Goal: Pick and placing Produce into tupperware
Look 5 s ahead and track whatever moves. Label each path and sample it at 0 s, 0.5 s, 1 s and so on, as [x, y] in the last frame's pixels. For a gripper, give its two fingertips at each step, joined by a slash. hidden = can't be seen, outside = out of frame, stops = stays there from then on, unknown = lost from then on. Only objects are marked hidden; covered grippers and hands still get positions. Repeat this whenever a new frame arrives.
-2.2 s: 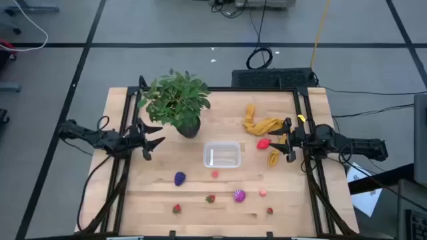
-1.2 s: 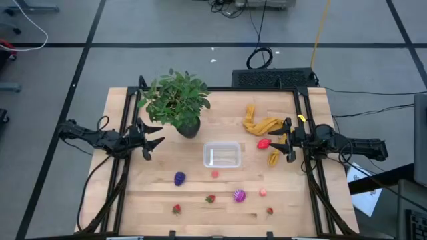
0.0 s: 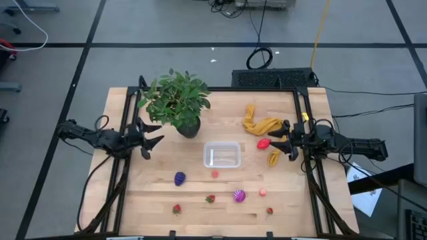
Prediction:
robot's left gripper: [162, 127]/[164, 136] [162, 126]/[164, 136] [148, 120]/[149, 130] [145, 133]/[150, 141] [148, 136]/[153, 144] [152, 157]/[157, 163] [162, 178]/[166, 184] [166, 180]/[171, 186] [170, 180]/[175, 185] [172, 180]/[177, 184] [167, 179]/[176, 184]
robot's right gripper: [269, 143]/[267, 135] [281, 137]/[278, 127] [286, 135]/[284, 123] [257, 134]/[256, 123] [258, 136]/[258, 126] [258, 136]/[258, 125] [261, 135]/[261, 124] stops

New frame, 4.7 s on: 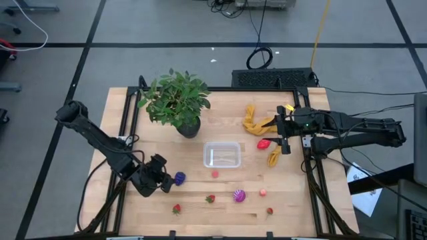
robot's left gripper: [170, 177]/[176, 182] [166, 179]/[175, 184] [175, 180]/[184, 185] [178, 179]/[187, 185] [176, 178]/[185, 184] [178, 179]/[186, 185] [182, 179]/[190, 185] [180, 179]/[190, 187] [171, 180]/[185, 185] [177, 178]/[190, 185] [171, 178]/[184, 184]

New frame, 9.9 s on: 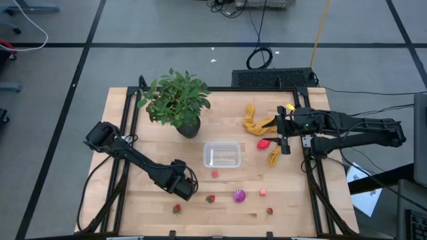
robot's left gripper: [175, 178]/[188, 183] [175, 176]/[188, 182] [177, 177]/[187, 182] [177, 177]/[187, 181] [179, 177]/[189, 181] [179, 177]/[189, 182] [180, 177]/[190, 182] [181, 179]/[191, 183] [184, 179]/[191, 183] [188, 179]/[197, 183] [197, 180]/[205, 185]

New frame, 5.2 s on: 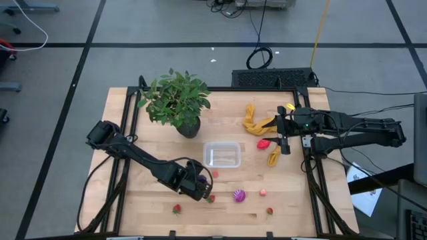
purple toy grapes: [201, 181] [201, 181] [206, 179] [210, 170] [213, 163] hidden hidden hidden hidden hidden hidden
robot's left gripper: [199, 180]/[207, 185] [199, 180]/[206, 186] [205, 177]/[212, 184] [208, 167]/[215, 175] [213, 159]/[219, 167] [213, 158]/[220, 166] [214, 154]/[222, 161] [216, 152]/[225, 159] [220, 155]/[229, 161] [219, 156]/[228, 161] [217, 155]/[226, 160]

